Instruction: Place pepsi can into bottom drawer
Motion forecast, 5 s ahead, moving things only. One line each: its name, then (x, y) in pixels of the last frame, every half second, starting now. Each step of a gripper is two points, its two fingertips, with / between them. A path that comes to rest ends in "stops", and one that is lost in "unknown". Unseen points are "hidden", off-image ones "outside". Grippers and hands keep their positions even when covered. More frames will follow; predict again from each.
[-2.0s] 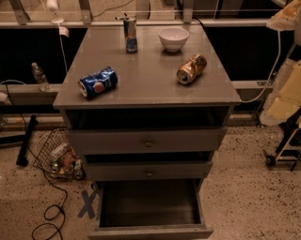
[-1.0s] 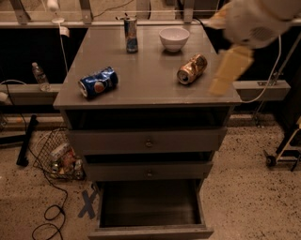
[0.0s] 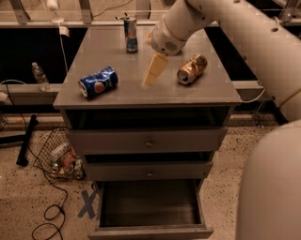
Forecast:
blue pepsi can: (98, 82) (98, 82) (98, 82) (98, 82) (98, 82) (98, 82) (98, 82) (99, 82) (104, 78) (119, 81) (131, 94)
robot gripper: (145, 87)/(145, 40) (131, 88)/(126, 44) (122, 90)/(111, 47) (120, 92)/(105, 49) (118, 93)/(98, 52) (115, 94)/(95, 57) (112, 96)/(93, 63) (108, 90)/(98, 71) (113, 86)/(103, 67) (128, 89)/(117, 69) (140, 104)/(130, 82)

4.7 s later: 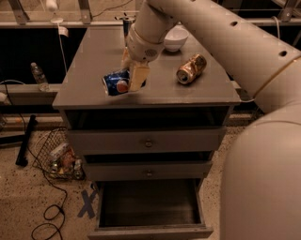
blue pepsi can: (124, 82) (135, 100) (145, 118) (147, 122) (153, 134) (160, 156) (162, 171) (162, 180) (163, 186) (164, 197) (166, 207)
robot gripper: (133, 90)/(122, 70) (143, 110)/(134, 88) (153, 130)/(145, 106) (154, 133)/(147, 110) (159, 144)/(153, 122) (165, 167)/(161, 145) (166, 183)/(164, 161) (165, 191)/(165, 169) (166, 198)/(166, 176) (167, 208)/(168, 187) (168, 218)/(170, 198)

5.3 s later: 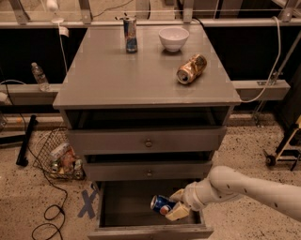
blue pepsi can: (166, 207) (160, 205) (155, 202) (151, 202) (147, 203) (145, 205) (145, 205) (144, 207) (145, 211) stops
robot gripper: (168, 218)/(170, 198) (162, 215)/(164, 196) (158, 211)/(159, 193) (153, 211)/(154, 194) (149, 211)/(150, 195) (147, 214)/(148, 197) (146, 214)/(148, 197) (145, 216)/(148, 196) (146, 222)/(150, 192) (148, 225)/(153, 189) (152, 225)/(158, 189)

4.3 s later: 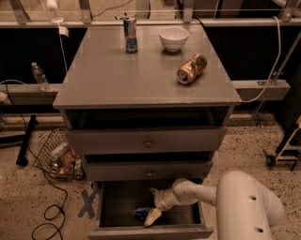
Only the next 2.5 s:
robot gripper: (146, 225)/(151, 189) (151, 225)/(156, 189) (155, 225)/(161, 189) (162, 226)/(169, 189) (171, 227)/(180, 190) (177, 228)/(186, 191)

